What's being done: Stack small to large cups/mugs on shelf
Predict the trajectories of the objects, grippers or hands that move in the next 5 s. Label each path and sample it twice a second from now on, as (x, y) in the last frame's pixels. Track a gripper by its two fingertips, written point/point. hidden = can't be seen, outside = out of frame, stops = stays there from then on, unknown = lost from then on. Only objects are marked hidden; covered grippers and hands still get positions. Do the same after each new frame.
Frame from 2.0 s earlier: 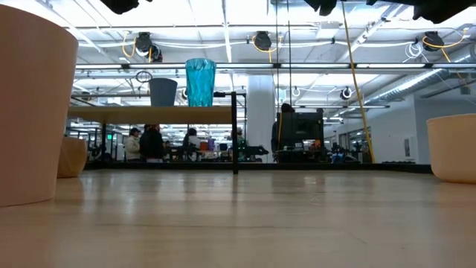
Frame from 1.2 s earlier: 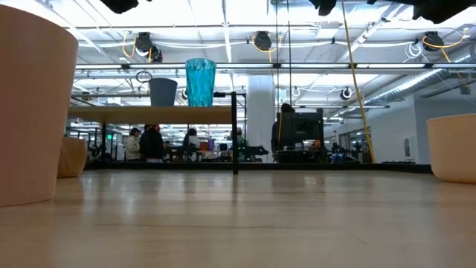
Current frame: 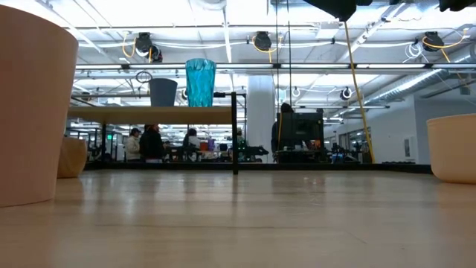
clear plastic cup: (211, 0) (159, 17) (133, 41) (124, 63) (123, 90) (125, 97) stops
robot's left gripper: outside outside (128, 21)/(129, 21) (126, 47)/(127, 47) (125, 73)/(127, 73) (128, 85)/(129, 86) (127, 89)/(129, 89) (124, 89)/(129, 90) (123, 88)/(128, 89) (123, 87)/(128, 88) (121, 74)/(126, 75)
robot's right gripper: outside outside/(308, 8) outside/(308, 8) outside/(311, 4) outside/(317, 6) stops

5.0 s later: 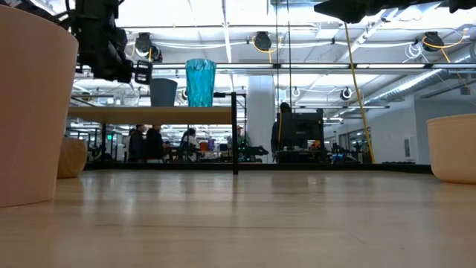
robot's left gripper: (121, 76)/(126, 77) (110, 40)/(117, 40) outside outside outside outside (136, 39)/(143, 38) (133, 72)/(138, 73) (125, 76)/(130, 78) (129, 87)/(134, 88) (129, 89)/(134, 90)
robot's right gripper: outside/(317, 8) outside/(317, 9) outside/(318, 13) (327, 8)/(320, 23) (334, 11)/(326, 30) (345, 13)/(332, 33) stops

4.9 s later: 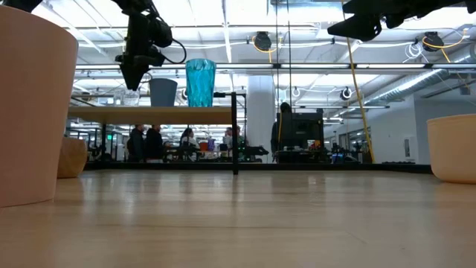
clear plastic cup: (127, 97) (127, 97) (128, 96) (129, 95) (128, 95) (122, 96) (120, 96) stops
robot's left gripper: (129, 89)/(134, 90) (129, 90)/(134, 92) (127, 96)/(131, 97) (127, 96)/(127, 96) (134, 91)/(134, 91) (129, 93)/(130, 93) (127, 96)/(127, 96) (122, 99)/(126, 99) (122, 97)/(127, 96) (132, 84)/(140, 83) (131, 58)/(138, 57)

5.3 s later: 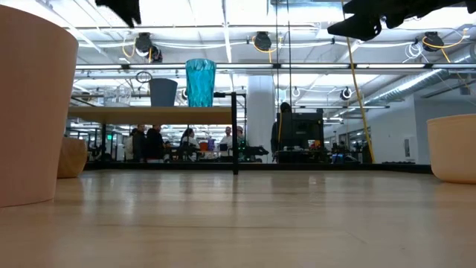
tall peach cup: (13, 106) (13, 106) (13, 106) (13, 106) (13, 106) (13, 106) (13, 106) (13, 106) (13, 106) (14, 106) (38, 87)
robot's left gripper: (133, 27)/(140, 23) outside outside outside outside outside outside outside outside (9, 50)/outside outside
robot's right gripper: (344, 11)/(331, 29) (343, 9)/(332, 31) (357, 5)/(340, 36) (374, 3)/(348, 40) outside/(335, 28) (363, 3)/(338, 40) (367, 1)/(340, 39) (368, 1)/(340, 38) outside/(347, 31) outside/(349, 29) outside/(349, 29)

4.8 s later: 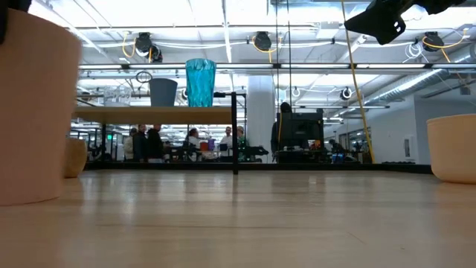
tall peach cup: (18, 106) (69, 59) hidden hidden hidden hidden hidden hidden (217, 0) (209, 1) (225, 0)
robot's right gripper: outside/(349, 29) outside/(347, 24) outside/(345, 19) outside/(345, 18) outside/(345, 19) outside/(345, 18) outside/(345, 18) outside/(345, 18) outside/(342, 19) outside/(335, 16) outside/(327, 24)

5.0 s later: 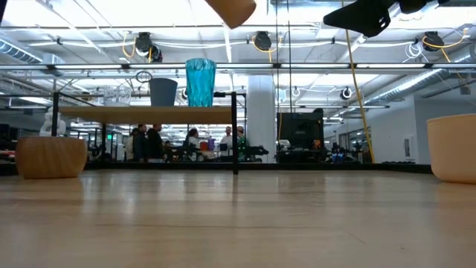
tall peach cup: (225, 0) (200, 24) (202, 40) (191, 69) (187, 76) (190, 81) stops
robot's left gripper: outside (194, 1)/(194, 1) (195, 23)/(195, 23) (185, 52)/(185, 52) (182, 59)/(181, 59) (185, 64)/(185, 64) (189, 63)/(187, 63) (197, 58)/(196, 58) (196, 22)/(195, 21) outside outside
robot's right gripper: outside/(327, 24) outside/(327, 26) outside/(327, 25) outside/(327, 24) outside/(327, 23) outside/(327, 22) outside/(327, 21) outside/(327, 21) outside/(328, 25) (382, 16)/(360, 51) (462, 5)/(416, 43)

